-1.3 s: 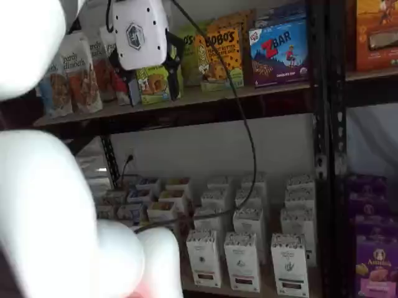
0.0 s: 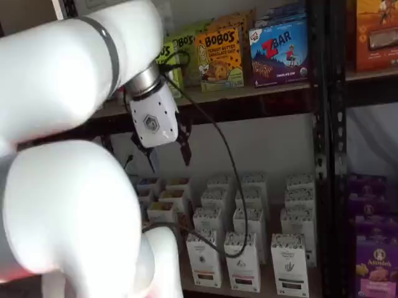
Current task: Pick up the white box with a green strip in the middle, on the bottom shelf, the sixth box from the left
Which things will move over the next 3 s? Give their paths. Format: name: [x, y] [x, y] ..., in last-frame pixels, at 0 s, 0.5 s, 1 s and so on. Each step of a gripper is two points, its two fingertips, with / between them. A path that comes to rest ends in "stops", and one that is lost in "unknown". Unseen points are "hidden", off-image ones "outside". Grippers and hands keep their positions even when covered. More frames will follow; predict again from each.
gripper: [158, 163]/[188, 157] [157, 208]/[184, 205] [169, 235]/[195, 232] [191, 252]/[217, 250] [211, 259]/[237, 257] [221, 259]/[247, 257] [224, 258]/[248, 257]

